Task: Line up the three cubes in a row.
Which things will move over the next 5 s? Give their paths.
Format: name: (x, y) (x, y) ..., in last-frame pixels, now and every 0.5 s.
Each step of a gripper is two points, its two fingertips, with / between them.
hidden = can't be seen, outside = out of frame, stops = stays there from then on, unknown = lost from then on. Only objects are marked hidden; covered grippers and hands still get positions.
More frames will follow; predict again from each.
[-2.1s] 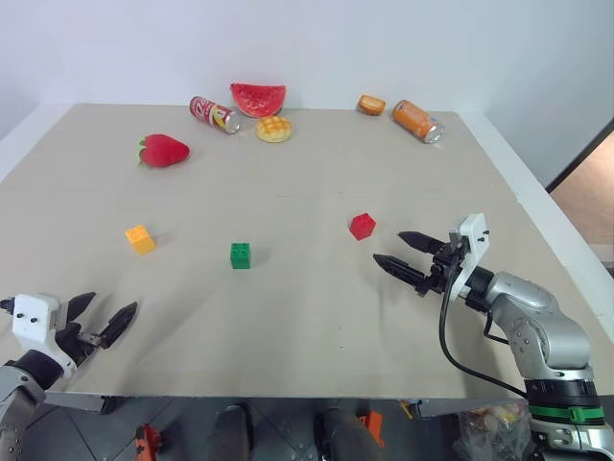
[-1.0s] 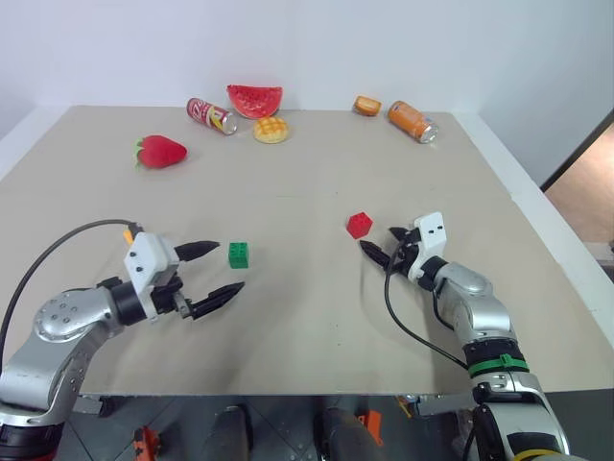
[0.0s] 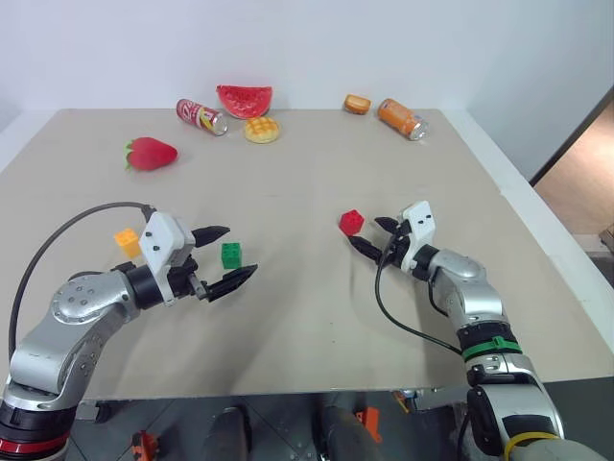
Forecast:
red cube: (351, 223) (351, 223) (350, 221) (341, 241) (333, 262) (326, 280) stops
left gripper: (230, 229)/(258, 265) (231, 236)/(259, 272) (222, 244)/(249, 278) (208, 247)/(236, 279) (201, 245)/(228, 278) (195, 247)/(221, 279) (191, 263)/(217, 293) (206, 251)/(230, 278) (222, 236)/(244, 260) (226, 236)/(243, 255) (238, 248)/(249, 261)
right gripper: (374, 219)/(346, 235) (363, 216)/(336, 231) (355, 218)/(340, 229) (345, 237)/(334, 251) (336, 255)/(327, 274) (331, 269)/(326, 294) (341, 266)/(342, 304) (347, 218)/(343, 259) (348, 224)/(342, 264) stops

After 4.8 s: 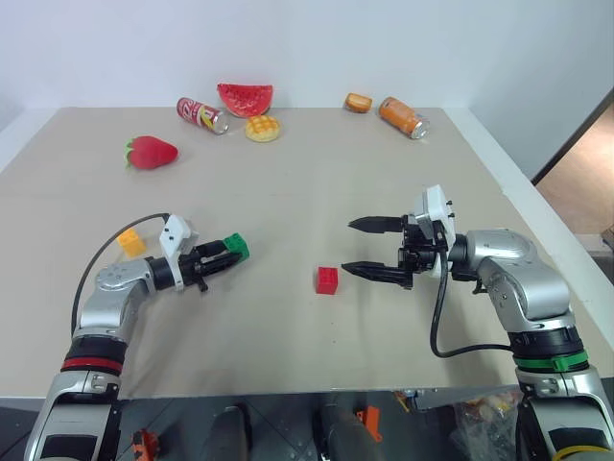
green cube: (236, 248) (253, 260) (265, 267) (276, 274) (283, 278) stops
left gripper: (230, 243)/(242, 255) (249, 255)/(260, 270) (262, 259)/(270, 277) (275, 264)/(279, 283) (272, 263)/(275, 289) (208, 255)/(226, 273) (147, 254)/(178, 259) (115, 253)/(153, 245) (119, 240)/(158, 234) (121, 241)/(158, 237) (125, 241)/(153, 235)
right gripper: (348, 225)/(341, 266) (345, 227)/(339, 268) (355, 236)/(351, 279) (365, 246)/(363, 289) (368, 248)/(365, 292) (352, 231)/(345, 274) (337, 216)/(328, 257) (327, 213)/(319, 256) (332, 215)/(323, 257) stops

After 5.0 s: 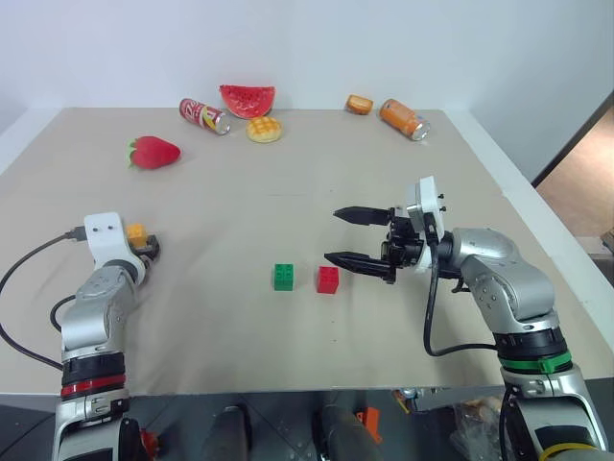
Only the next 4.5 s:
yellow cube: (136, 237) (137, 236) (207, 230) (232, 264) (231, 268) (231, 272) (234, 272) (241, 273) (238, 274) (235, 276)
left gripper: (125, 241)/(153, 235) (127, 237)/(151, 232) (201, 223)/(225, 232) (239, 255)/(246, 277) (239, 259)/(244, 280) (238, 263)/(243, 283) (242, 263)/(246, 284) (248, 264)/(252, 284) (246, 265)/(249, 286) (246, 266)/(247, 288)
right gripper: (333, 214)/(323, 255) (331, 214)/(322, 255) (336, 219)/(329, 261) (344, 227)/(337, 268) (351, 235)/(345, 277) (357, 244)/(353, 286) (361, 251)/(357, 294) stops

